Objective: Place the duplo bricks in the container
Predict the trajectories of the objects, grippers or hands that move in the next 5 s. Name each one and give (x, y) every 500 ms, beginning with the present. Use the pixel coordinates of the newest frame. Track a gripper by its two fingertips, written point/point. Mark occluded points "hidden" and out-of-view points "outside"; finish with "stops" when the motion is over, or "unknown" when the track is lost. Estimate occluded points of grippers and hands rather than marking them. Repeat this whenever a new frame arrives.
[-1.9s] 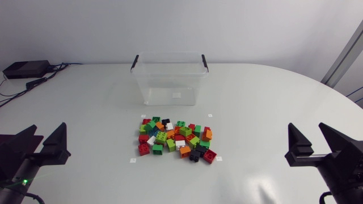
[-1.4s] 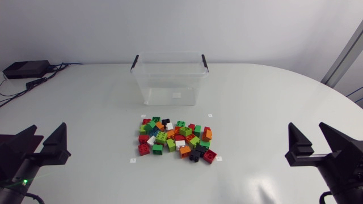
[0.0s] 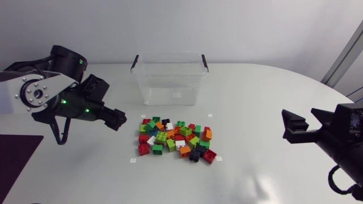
red duplo brick: (143, 149) (143, 149) (143, 149) (144, 149) (143, 151) (142, 142) (144, 112) (147, 83) (151, 70) (157, 83) (164, 97)
red duplo brick: (209, 156) (209, 156) (209, 156) (209, 156) (209, 156) (209, 156) (210, 156) (210, 155) (210, 146) (211, 122) (212, 99)
robot's left gripper: (109, 114)/(127, 124) (129, 128)/(142, 143) (135, 139)/(141, 156) (143, 145)/(147, 162) (146, 151)/(147, 159) (139, 148)/(141, 156) (135, 111)/(137, 118) (144, 80)/(148, 85) (153, 58)/(157, 62) (151, 54)/(157, 57) (145, 55)/(158, 62)
robot's right gripper: (278, 113)/(309, 113) (263, 123)/(289, 122) (248, 146)/(268, 132) (237, 150)/(253, 132) (225, 154)/(238, 135) (213, 166)/(224, 148) (208, 166)/(217, 152) (208, 165)/(213, 158) (215, 160)/(219, 153) (215, 140)/(220, 133) (211, 108)/(217, 102)

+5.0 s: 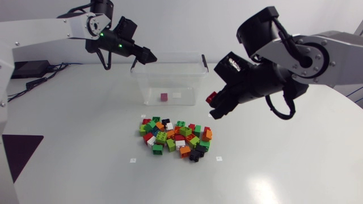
red duplo brick: (212, 99) (203, 83) (194, 68) (184, 53) (174, 84) (172, 90) stops
lime duplo brick: (161, 138) (161, 138) (161, 138) (161, 138) (161, 138) (161, 138) (161, 138) (161, 138) (161, 130) (161, 105) (159, 73)
robot's left gripper: (145, 55)/(158, 62) (137, 67)/(149, 79) (135, 107)/(143, 124) (138, 113)/(144, 132) (144, 116)/(150, 134) (155, 125)/(154, 147) (164, 128)/(158, 148) (164, 134)/(162, 142) (163, 132)/(160, 139) (163, 106)/(162, 113) (161, 76)/(162, 82)
robot's right gripper: (211, 108)/(217, 102) (202, 82)/(209, 77) (190, 70)/(196, 66) (184, 61)/(190, 57) (183, 64)/(199, 54) (197, 79)/(214, 64) (208, 104)/(224, 86) (212, 128)/(227, 110) (209, 138)/(220, 117) (210, 145)/(216, 124) (206, 146)/(211, 128)

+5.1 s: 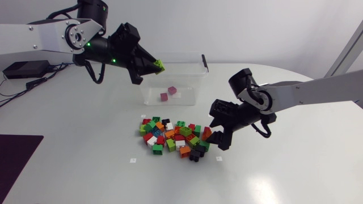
lime duplo brick: (159, 66) (159, 57) (156, 70) (157, 91) (162, 89) stops
orange duplo brick: (207, 135) (206, 135) (205, 130) (203, 111) (196, 82) (191, 63) (186, 57) (186, 64) (191, 93) stops
robot's left gripper: (159, 65)/(161, 72) (158, 55)/(161, 60) (154, 55)/(159, 59) (146, 51)/(158, 61) (136, 58)/(148, 73) (133, 86)/(141, 105) (140, 97)/(145, 118) (146, 111)/(148, 131) (145, 111)/(148, 130) (141, 114)/(150, 133) (144, 117)/(154, 135)
robot's right gripper: (206, 145)/(211, 129) (206, 140)/(207, 134) (204, 134)/(206, 127) (203, 114)/(206, 107) (195, 83)/(200, 78) (190, 66)/(195, 61) (184, 57)/(189, 53) (180, 61)/(191, 53) (188, 57)/(205, 44) (201, 67)/(220, 53) (213, 81)/(232, 65)

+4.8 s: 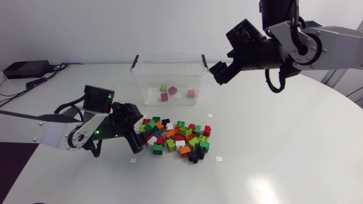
green duplo brick: (150, 126) (150, 126) (151, 126) (151, 125) (149, 112) (145, 96) (146, 72) (148, 71) (150, 78) (153, 84) (161, 90)
robot's left gripper: (143, 119)/(153, 137) (146, 121)/(155, 137) (148, 123)/(157, 137) (152, 124)/(155, 129) (145, 112)/(148, 117) (143, 92)/(147, 97) (144, 72)/(148, 77) (152, 49)/(156, 53) (156, 47)/(160, 51) (152, 45)/(164, 56) (150, 41)/(163, 53)
robot's right gripper: (208, 74)/(227, 58) (215, 98)/(234, 81) (213, 119)/(230, 101) (210, 129)/(226, 110) (200, 147)/(213, 126) (201, 166)/(211, 145) (206, 164)/(215, 147) (206, 156)/(216, 141) (206, 151)/(215, 136) (201, 156)/(210, 140) (205, 153)/(209, 144)

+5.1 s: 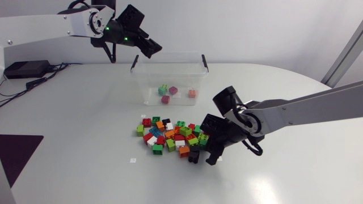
orange duplo brick: (192, 93) (192, 93) (192, 93) (192, 93) (192, 93) (192, 93) (192, 93) (177, 96) stops
green duplo brick: (204, 144) (208, 128) (212, 112) (209, 84) (199, 61) (189, 57) (189, 80) (176, 87) stops
robot's left gripper: (149, 38)/(163, 51) (148, 40)/(162, 53) (141, 40)/(156, 54) (128, 62)/(140, 81) (125, 89)/(131, 109) (132, 101)/(134, 120) (136, 108)/(134, 127) (142, 118)/(138, 136) (144, 121)/(140, 138) (144, 129)/(140, 143) (142, 135)/(140, 142)
robot's right gripper: (205, 152)/(208, 145) (206, 150)/(209, 145) (216, 132)/(219, 127) (211, 91)/(215, 86) (198, 67)/(202, 64) (188, 62)/(192, 59) (183, 64)/(191, 58) (183, 66)/(198, 55) (195, 74)/(212, 61) (201, 97)/(218, 81) (205, 131)/(220, 113)

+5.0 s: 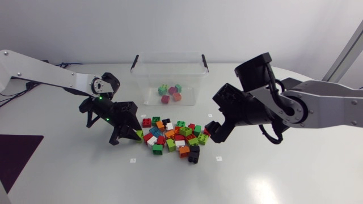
lime duplo brick: (138, 136) (138, 120) (142, 85) (148, 58) (149, 67) (154, 97) stops
robot's left gripper: (142, 135)/(140, 142) (138, 125)/(137, 133) (145, 82)/(145, 89) (151, 52)/(154, 57) (147, 50)/(155, 60) (137, 32)/(149, 48) (125, 56)/(136, 77) (121, 75)/(130, 97) (133, 110)/(134, 135) (144, 135)/(142, 157) (147, 127)/(147, 147)
robot's right gripper: (205, 131)/(220, 113) (208, 140)/(221, 122) (208, 140)/(219, 123) (209, 138)/(220, 122) (207, 134)/(217, 119) (206, 139)/(214, 123) (203, 137)/(209, 122) (207, 134)/(214, 120) (208, 132)/(215, 118) (209, 132)/(215, 118) (208, 126)/(214, 112)

